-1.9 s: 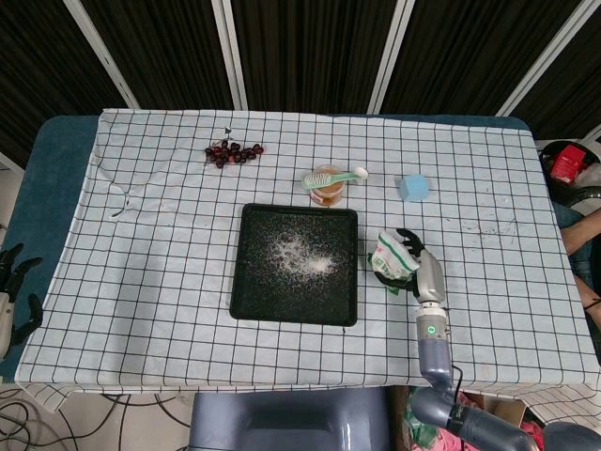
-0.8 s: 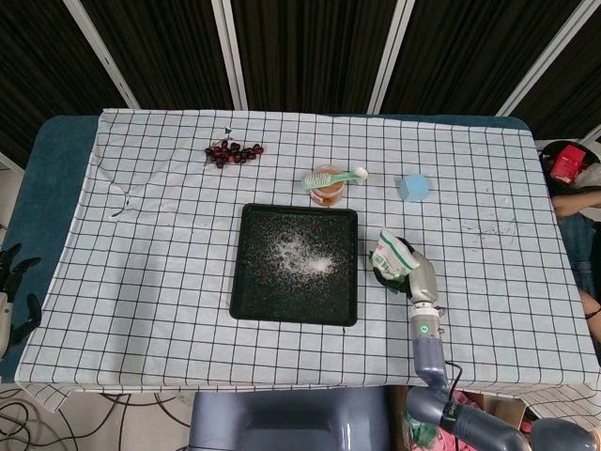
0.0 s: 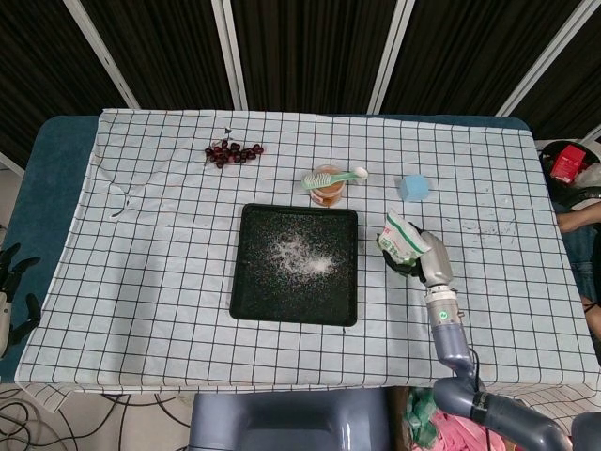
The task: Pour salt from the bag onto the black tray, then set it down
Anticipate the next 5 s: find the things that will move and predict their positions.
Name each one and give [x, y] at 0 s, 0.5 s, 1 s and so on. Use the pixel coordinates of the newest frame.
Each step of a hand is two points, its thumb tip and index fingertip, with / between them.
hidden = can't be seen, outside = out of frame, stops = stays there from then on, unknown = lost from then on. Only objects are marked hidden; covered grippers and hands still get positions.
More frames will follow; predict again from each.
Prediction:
white and green salt bag: [402, 243] [385, 250] [363, 262] [352, 257] [353, 256] [354, 255] [356, 254] stops
right robot hand: [383, 251]/[399, 226] [377, 262]/[379, 229] [364, 279]/[357, 244] [360, 272]/[351, 244] [364, 270]/[353, 244] [368, 269]/[354, 244] [369, 267]/[355, 243] stops

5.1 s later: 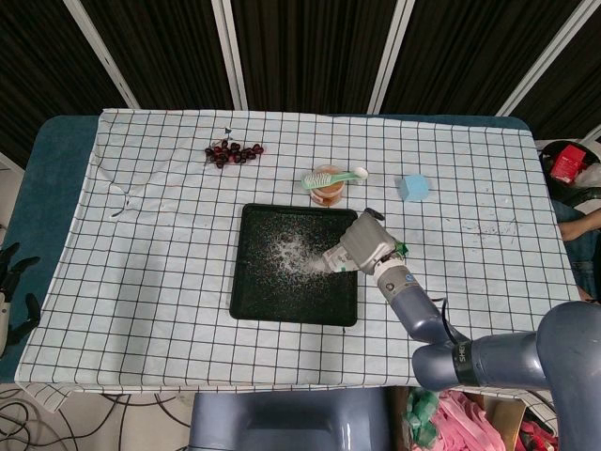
white and green salt bag: [359, 253] [357, 256] [345, 258] [346, 249] [379, 244] [385, 251] [378, 254] [374, 256] [377, 260] [372, 261] [372, 262]
right robot hand: [369, 264]/[355, 239] [366, 268]/[352, 241] [356, 273]/[343, 244] [348, 265]/[349, 233] [366, 255]/[378, 223] [369, 260]/[383, 230] [362, 264]/[376, 232] [359, 267]/[370, 234] [364, 273]/[374, 237] [367, 286]/[375, 239] [393, 288]/[403, 238]

